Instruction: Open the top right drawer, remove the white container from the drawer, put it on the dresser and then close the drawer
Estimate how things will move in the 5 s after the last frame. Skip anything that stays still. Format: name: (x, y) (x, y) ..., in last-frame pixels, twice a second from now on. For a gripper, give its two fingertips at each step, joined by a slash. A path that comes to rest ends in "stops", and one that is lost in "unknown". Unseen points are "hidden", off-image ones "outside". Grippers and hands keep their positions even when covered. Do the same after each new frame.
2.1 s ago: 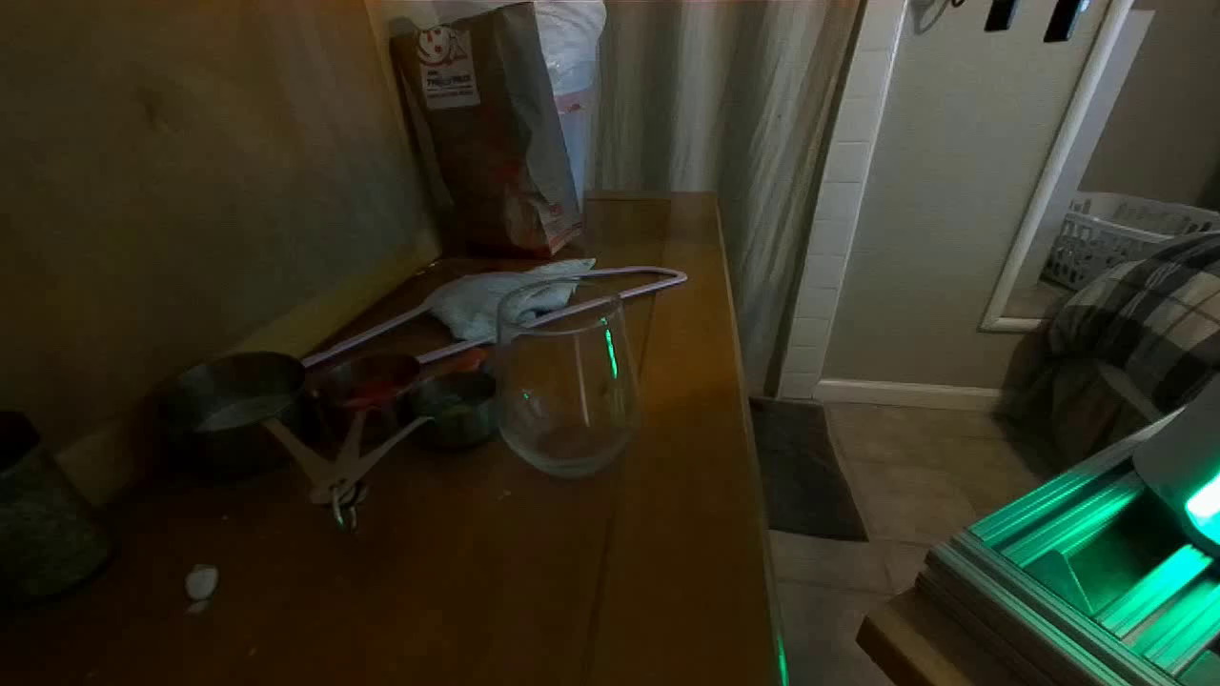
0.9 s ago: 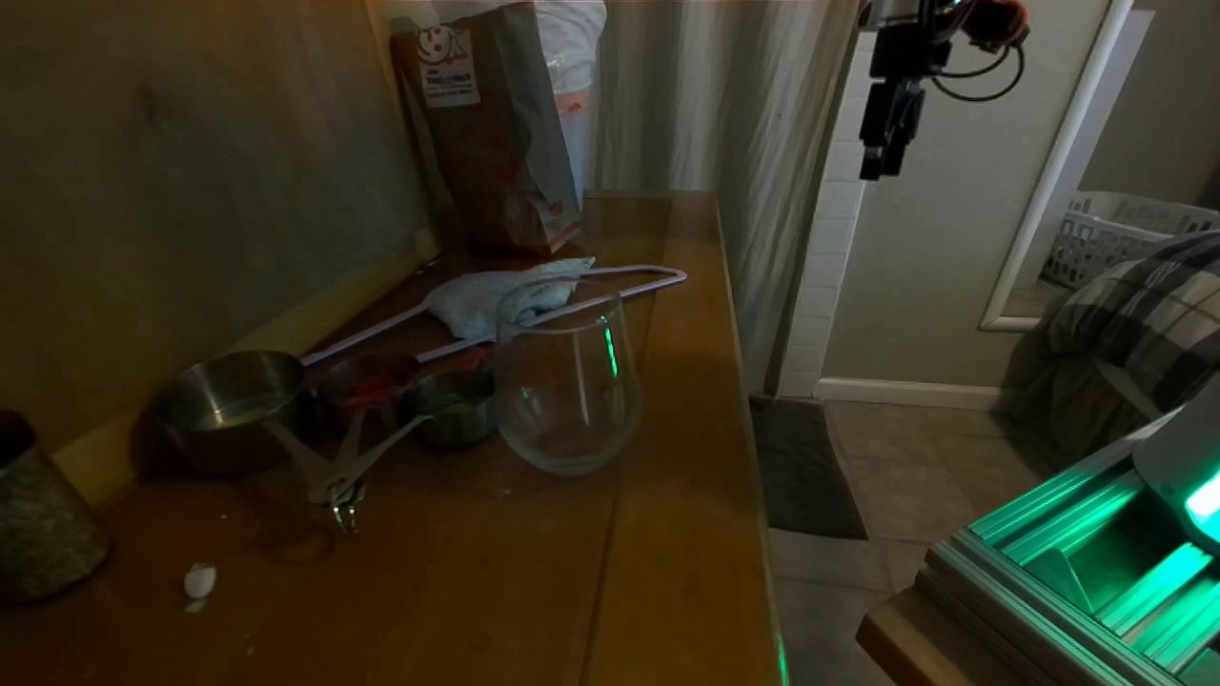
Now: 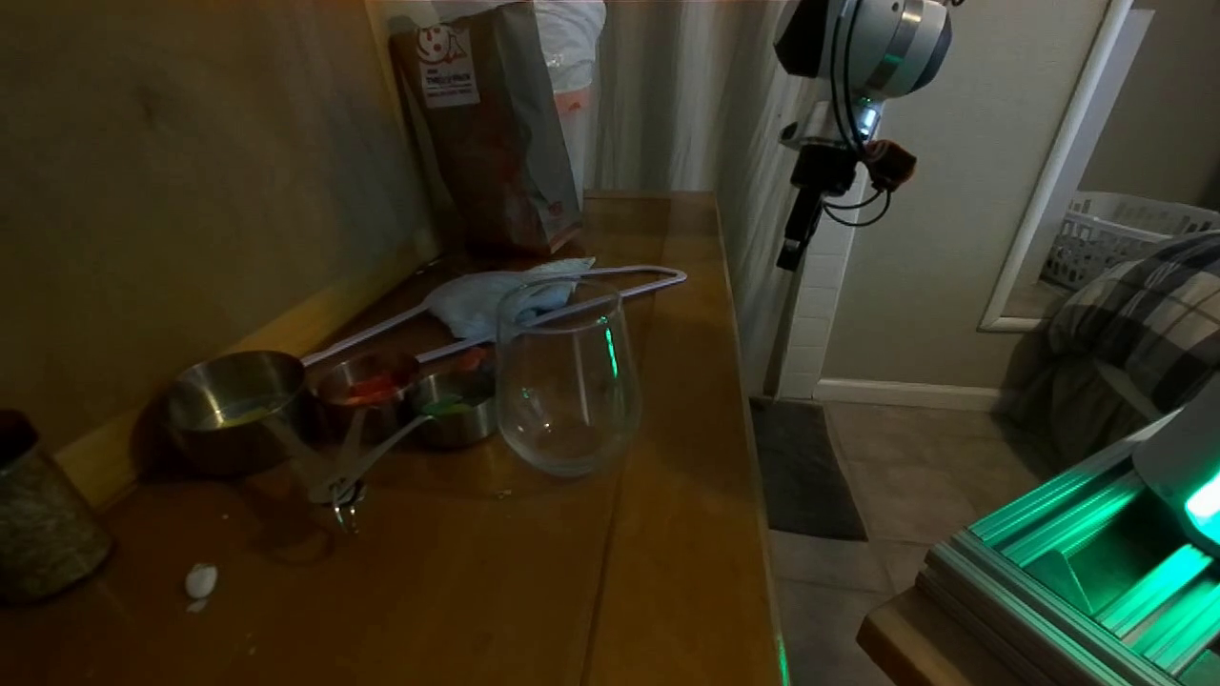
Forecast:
gripper: (790, 271)/(786, 269) (786, 274)/(781, 280) (776, 307)/(776, 313) (783, 336)/(787, 345) (771, 351)/(775, 361) (747, 376)/(746, 382) (720, 386)/(722, 383) (707, 378)/(710, 368) (704, 377)/(706, 366) (701, 382)/(704, 368) (696, 388)/(697, 381)

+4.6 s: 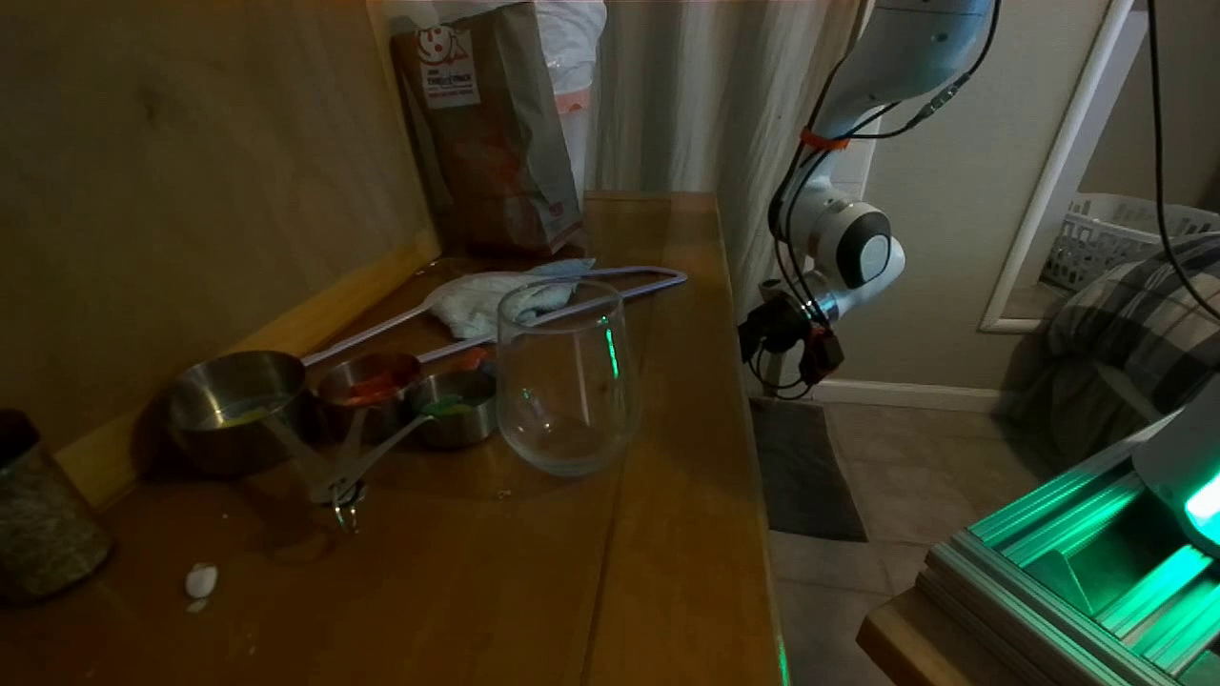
wooden drawer: hidden hidden hidden hidden (742, 418) (757, 420) (773, 421) (785, 423) stops
gripper: (699, 384)/(702, 371) (695, 388)/(697, 381) (703, 388)/(704, 381) (742, 391)/(744, 383) (766, 392)/(769, 385) (784, 392)/(788, 387) (805, 394)/(809, 388) (820, 393)/(824, 388) (903, 353)/(903, 359) (876, 293)/(879, 314) (826, 255)/(836, 284)

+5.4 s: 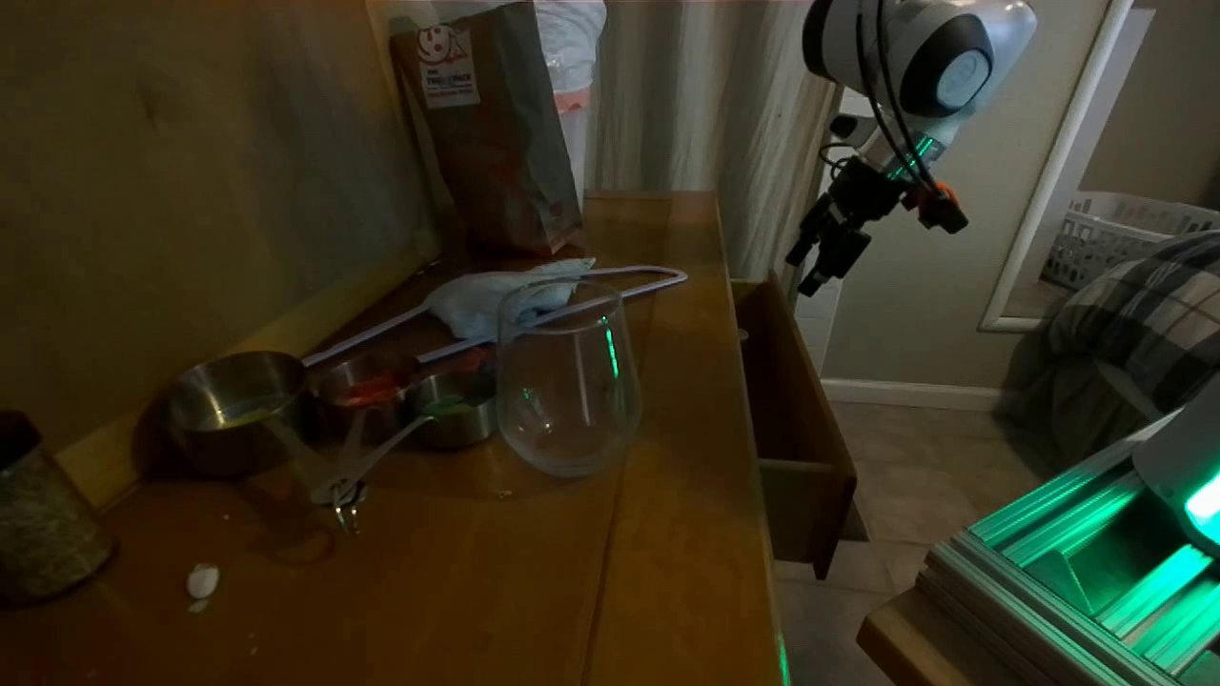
white patterned container: (738, 354) (738, 354) (738, 354) (738, 354) (737, 354) (738, 343) (743, 318) (762, 282) (762, 246) (758, 211) (759, 204)
gripper: (793, 265)/(806, 293) (774, 287)/(786, 309) (748, 302)/(755, 320) (741, 324)/(748, 341) (735, 336)/(739, 348) (733, 337)/(736, 345) (740, 298)/(743, 308) (765, 259)/(767, 270) (769, 216)/(772, 228) (759, 180)/(762, 193) (757, 178)/(761, 191)

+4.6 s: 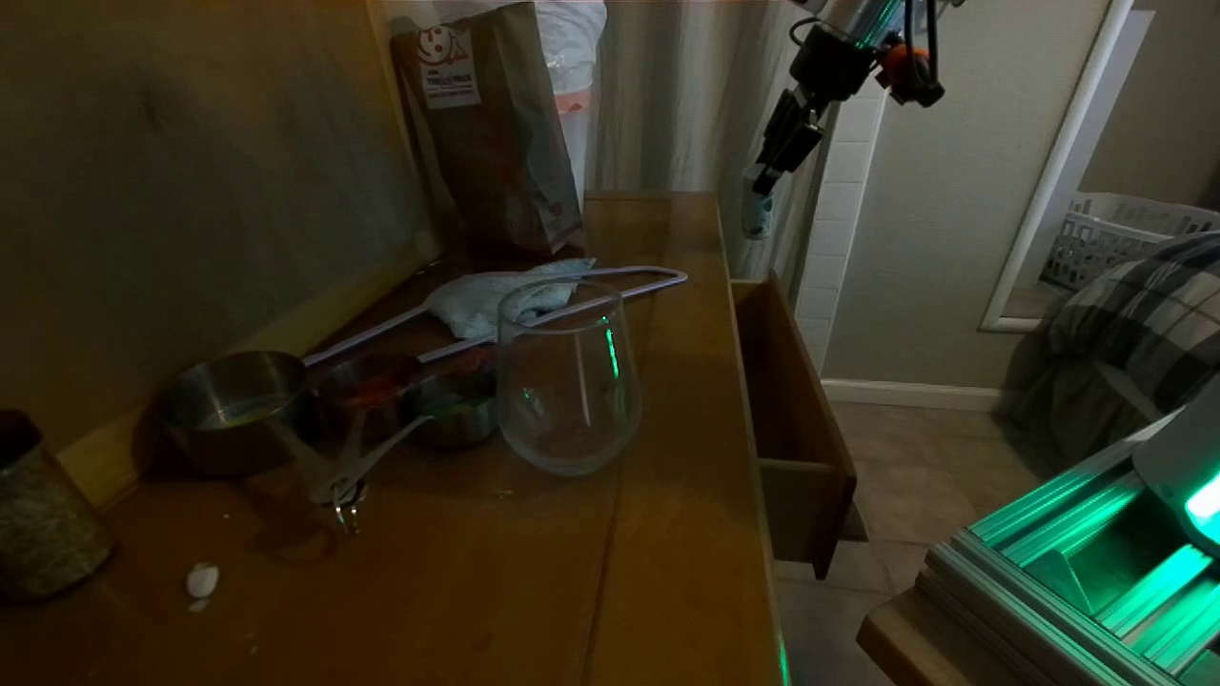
white patterned container: (757, 204) (760, 204) (763, 204) (772, 193) (761, 159) (734, 126) (705, 128) (684, 150) (666, 173) (672, 192) (665, 200)
gripper: (756, 178)/(760, 192) (757, 178)/(761, 191) (757, 179)/(761, 192) (770, 169)/(774, 183) (758, 132)/(762, 146) (730, 96)/(734, 108) (700, 99)/(706, 110) (671, 127)/(678, 138) (657, 147)/(663, 157) (668, 170)/(672, 178) (661, 176)/(665, 184)

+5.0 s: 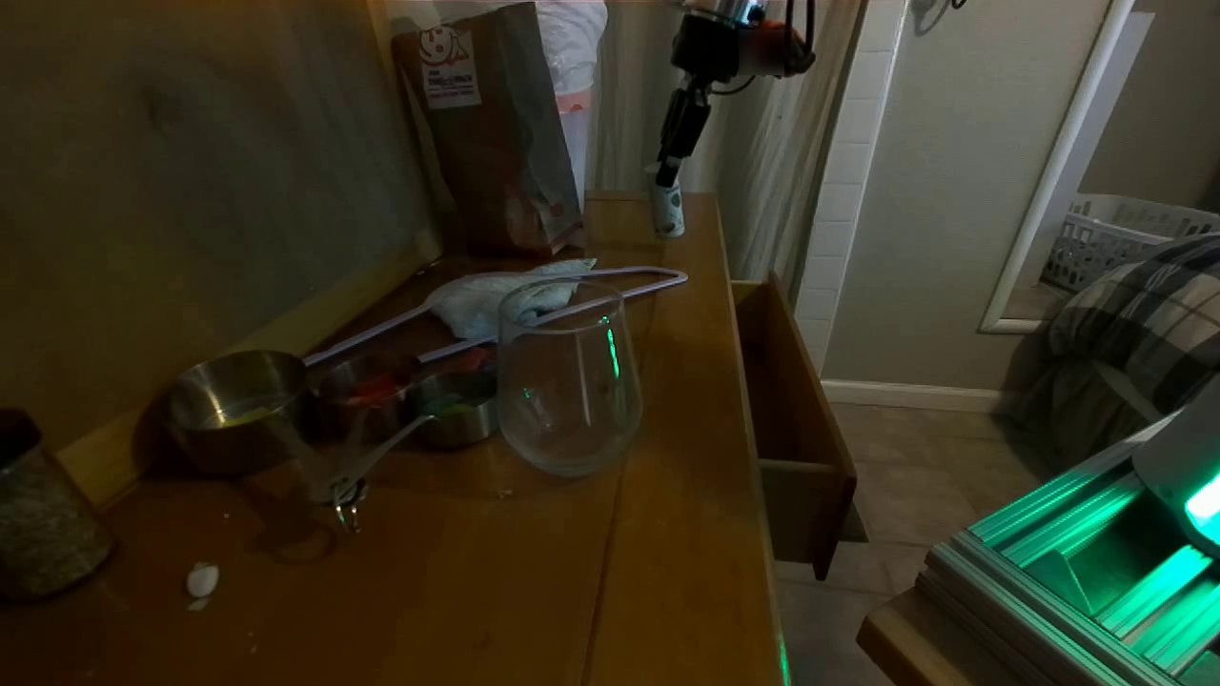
gripper: (661, 176)/(665, 184) (657, 182)/(661, 190) (655, 187)/(658, 194) (657, 188)/(662, 198) (659, 175)/(667, 190) (692, 138)/(702, 156) (779, 139)/(790, 158) (823, 166)/(836, 185) (840, 177)/(849, 194) (853, 199)/(860, 213) (836, 230)/(842, 245)

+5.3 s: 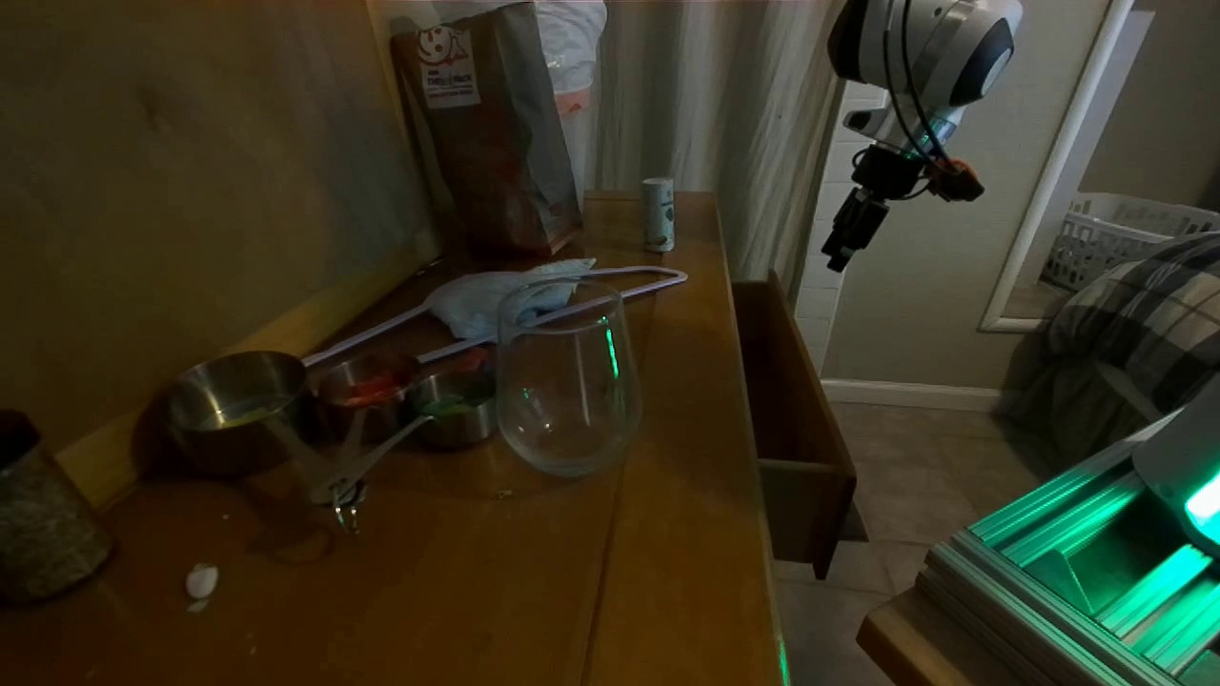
wooden drawer: (785, 423) (785, 423) (785, 423) (785, 423) (785, 423) (775, 422) (751, 421) hidden hidden hidden hidden
gripper: (828, 255)/(835, 269) (827, 255)/(833, 269) (827, 271)/(834, 285) (820, 300)/(823, 307) (800, 313)/(800, 313) (795, 319)/(795, 319) (753, 321)/(753, 321) (713, 325)/(713, 325) (721, 311)/(721, 311) (743, 274)/(746, 278) (762, 215)/(780, 223)

